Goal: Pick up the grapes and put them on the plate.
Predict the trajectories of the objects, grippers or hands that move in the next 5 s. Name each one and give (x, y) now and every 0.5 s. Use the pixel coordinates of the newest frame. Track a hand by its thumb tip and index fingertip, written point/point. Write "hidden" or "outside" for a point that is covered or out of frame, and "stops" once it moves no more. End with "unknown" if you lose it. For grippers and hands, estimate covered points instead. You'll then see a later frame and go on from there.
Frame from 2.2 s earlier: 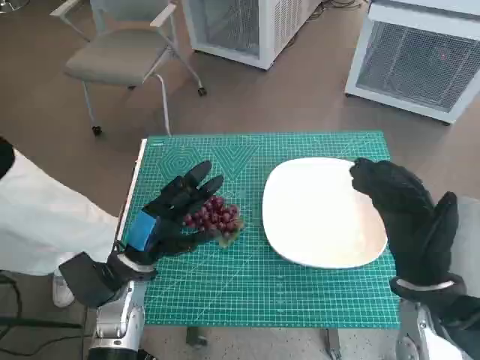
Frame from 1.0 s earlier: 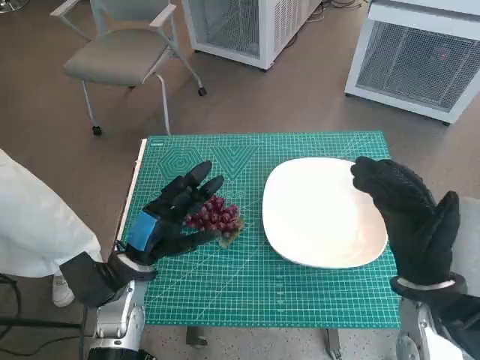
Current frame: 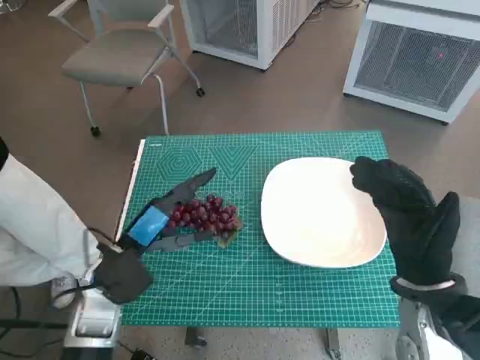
bunch of red grapes: (205, 218) (205, 218) (205, 218) (205, 218) (205, 218) (205, 218) (204, 218) (201, 218) (197, 221) (195, 214) (199, 198)
left black-gloved robot hand: (211, 235)/(215, 171) (201, 241)/(215, 178) (212, 243)/(224, 184) (213, 235)/(224, 187) (212, 231)/(224, 190) (216, 231)/(228, 192) (217, 231)/(230, 193) (216, 231)/(231, 196) (215, 230)/(230, 201) (215, 223)/(230, 195) (223, 205)/(234, 178)

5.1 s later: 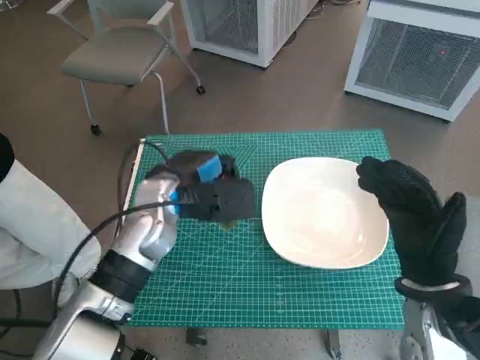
bunch of red grapes: (200, 194) (206, 179) (212, 163) (267, 177) (307, 188) (318, 197) (321, 205) (321, 213) (320, 220) (319, 227) (319, 229)
left black-gloved robot hand: (224, 202)/(235, 174) (227, 189)/(239, 160) (230, 177)/(242, 146) (290, 185)/(301, 157) (335, 193)/(349, 164) (347, 198)/(362, 167) (346, 200)/(360, 169) (337, 200)/(350, 163) (317, 197)/(329, 146) (296, 194)/(308, 129) (268, 200)/(274, 137)
right black-gloved robot hand: (459, 194)/(366, 160) (459, 194)/(365, 159) (458, 193)/(365, 159) (464, 195)/(370, 159) (475, 201)/(379, 162) (478, 205)/(385, 164) (478, 207)/(388, 163) (478, 208)/(389, 163) (478, 207)/(385, 162) (477, 206)/(382, 162) (471, 202)/(377, 160)

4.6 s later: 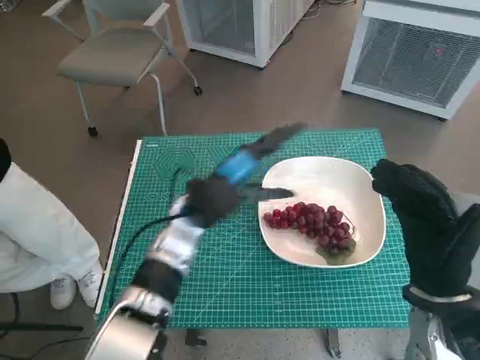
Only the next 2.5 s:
left black-gloved robot hand: (292, 193)/(304, 126) (262, 201)/(267, 140) (232, 209)/(231, 154) (219, 215)/(215, 159) (219, 217)/(217, 161) (220, 219)/(219, 163)
right black-gloved robot hand: (477, 205)/(381, 162) (470, 202)/(376, 160) (463, 198)/(370, 158) stops

